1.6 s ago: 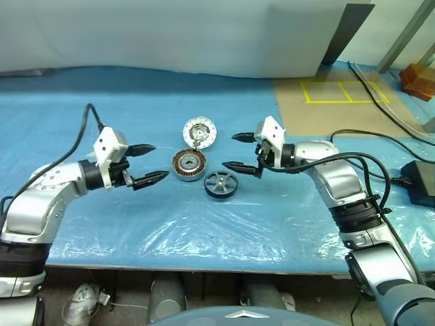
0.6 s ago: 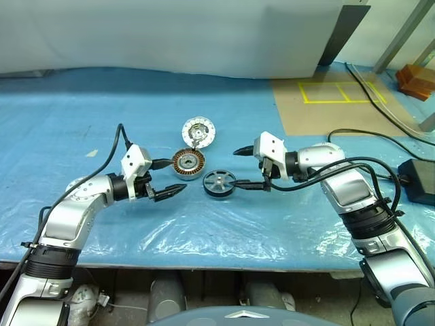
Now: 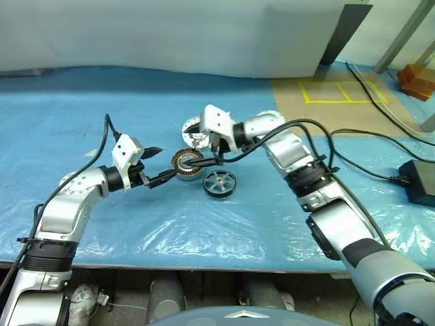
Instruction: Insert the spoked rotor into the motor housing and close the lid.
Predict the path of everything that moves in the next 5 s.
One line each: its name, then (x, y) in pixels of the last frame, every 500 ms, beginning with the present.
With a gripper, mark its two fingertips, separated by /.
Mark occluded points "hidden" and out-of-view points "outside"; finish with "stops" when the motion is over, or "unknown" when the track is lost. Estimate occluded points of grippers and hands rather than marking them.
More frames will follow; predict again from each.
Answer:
motor housing with copper coils: (189, 164) (189, 164) (189, 164) (192, 164) (192, 164) (189, 165) (189, 166) (190, 168) (193, 179) (197, 192) (197, 197)
round silver lid with circuit board: (198, 132) (199, 132) (200, 132) (198, 131) (195, 131) (197, 132) (199, 133) (198, 134) (198, 142) (202, 154) (203, 159)
spoked rotor: (220, 184) (220, 184) (220, 184) (220, 184) (220, 184) (220, 184) (220, 184) (220, 184) (228, 189) (233, 190) (233, 188)
left gripper: (163, 149)/(179, 170) (159, 155)/(176, 175) (156, 160)/(174, 180) (155, 163)/(174, 183) (158, 165)/(177, 184) (161, 166)/(180, 185) (164, 167)/(183, 186) (168, 168)/(186, 187) (168, 166)/(186, 186) (169, 168)/(186, 188) (159, 161)/(176, 182)
right gripper: (184, 131)/(185, 163) (185, 143)/(187, 173) (186, 155)/(188, 182) (192, 159)/(195, 186) (196, 156)/(199, 183) (192, 159)/(196, 185) (192, 163)/(196, 184) (194, 168)/(199, 182) (198, 176)/(203, 192) (200, 189)/(204, 207) (201, 179)/(203, 200)

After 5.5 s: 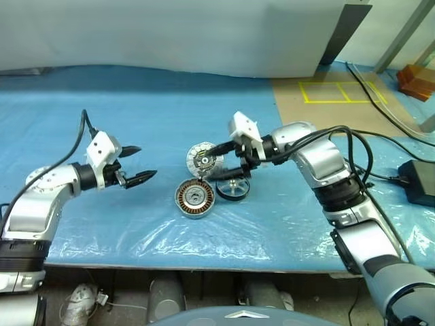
small metal ring: (125, 173) hidden (125, 173) (128, 173) (131, 174) (150, 163) (177, 178) (204, 194) stops
left gripper: (141, 148)/(157, 171) (126, 150)/(144, 168) (115, 162)/(139, 173) (121, 166)/(139, 173) (129, 170)/(138, 174) (149, 160)/(154, 166) (177, 175)/(181, 182) (205, 189)/(209, 198) stops
right gripper: (205, 153)/(205, 179) (230, 149)/(219, 162) (235, 155)/(222, 165) (232, 156)/(219, 167) (229, 158)/(216, 169) (232, 161)/(219, 171) (243, 163)/(231, 173) (255, 166)/(243, 175) (256, 168)/(243, 177) (255, 169)/(242, 178) (254, 171)/(241, 180)

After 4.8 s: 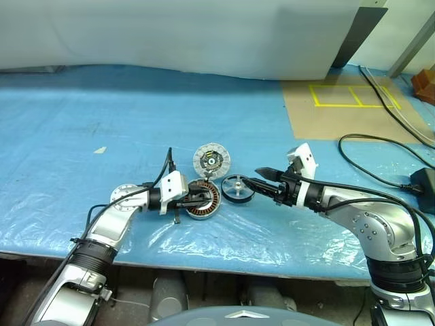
spoked rotor: (237, 189) (237, 189) (237, 189) (237, 189) (236, 189) (235, 189) (240, 187) hidden hidden (247, 182) (248, 183)
small metal ring: (207, 196) (204, 195) (201, 196) stops
left gripper: (209, 190)/(212, 200) (206, 186)/(210, 198) (202, 178)/(206, 196) (187, 173)/(193, 188) (175, 174)/(184, 187) (166, 176)/(177, 187) (164, 177)/(175, 189) (167, 176)/(177, 188) (169, 176)/(179, 188) stops
right gripper: (254, 170)/(241, 179) (254, 172)/(242, 181) (255, 172)/(242, 181) (245, 173)/(235, 182) (218, 179)/(213, 184) (197, 185)/(195, 188) (196, 191)/(194, 195) (197, 190)/(195, 193) (197, 188)/(196, 191) (197, 188)/(196, 191) (195, 178)/(194, 182)

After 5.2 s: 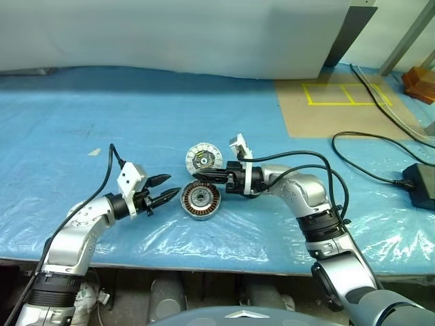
left gripper: (171, 176)/(181, 188) (172, 175)/(181, 187) (173, 176)/(183, 187) (173, 175)/(183, 186) (174, 173)/(184, 185) (175, 173)/(185, 185) (177, 174)/(187, 186) (177, 174)/(187, 186) (180, 174)/(190, 187) (193, 175)/(201, 190) (205, 177)/(211, 193)
right gripper: (194, 173)/(192, 176) (194, 192)/(193, 195) (195, 177)/(194, 180) (198, 182)/(196, 186) (191, 183)/(190, 186) (196, 187)/(194, 190) (195, 184)/(194, 187) (197, 188)/(196, 191) (212, 182)/(210, 185) (241, 163)/(241, 172) (252, 162)/(256, 183)

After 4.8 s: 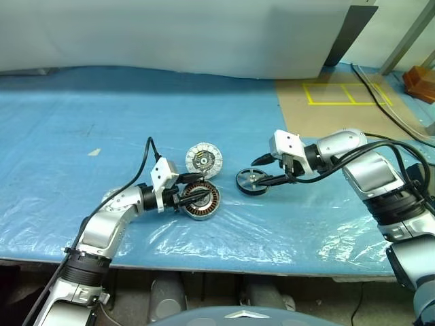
spoked rotor: (253, 181) (253, 181) (258, 183) (255, 181) (256, 181) (258, 182) (257, 182) (236, 178) (206, 187) (206, 189) (205, 191)
left gripper: (205, 175)/(211, 192) (205, 179)/(212, 194) (204, 180)/(211, 197) (203, 179)/(210, 196) (203, 180)/(210, 197) (203, 181)/(210, 197) (203, 180)/(210, 196) (193, 182)/(198, 199) (189, 188)/(194, 207) stops
right gripper: (251, 164)/(253, 183) (253, 158)/(260, 183) (247, 168)/(259, 190) (245, 161)/(256, 184) (247, 165)/(259, 188) (251, 170)/(263, 192) (254, 173)/(260, 187) (234, 168)/(240, 181) (206, 177)/(212, 191) (207, 180)/(212, 193) (207, 181)/(212, 195)

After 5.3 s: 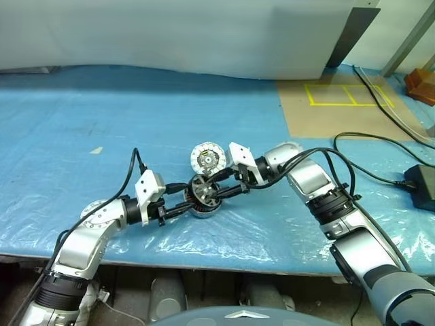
motor housing with copper coils: (202, 199) (202, 199) (202, 199) (202, 199) (202, 199) (202, 199) (202, 199) (202, 199) (204, 198) (207, 203) (209, 209)
round silver lid with circuit board: (208, 160) (205, 160) (204, 160) (204, 160) (204, 160) (204, 160) (204, 160) (204, 160) (207, 160) (214, 176) (222, 196)
spoked rotor: (205, 192) (202, 191) (198, 193) (198, 195) (200, 196) (202, 197) (202, 197) (202, 197) (204, 196) (207, 201) (209, 207)
left gripper: (189, 185)/(194, 204) (188, 185)/(194, 203) (179, 195)/(185, 212) (180, 195)/(186, 212) (183, 192)/(189, 208) (187, 188)/(193, 204) (184, 186)/(190, 203) (180, 173)/(187, 187) (183, 155)/(187, 159) (203, 164)/(205, 167) (226, 181)/(227, 185)
right gripper: (207, 181)/(211, 196) (204, 170)/(208, 191) (202, 167)/(205, 187) (200, 171)/(201, 186) (197, 176)/(197, 186) (194, 181)/(193, 185) (195, 190)/(193, 194) (204, 180)/(203, 183) (228, 183)/(227, 185) (240, 189)/(239, 191) (248, 195)/(247, 197)

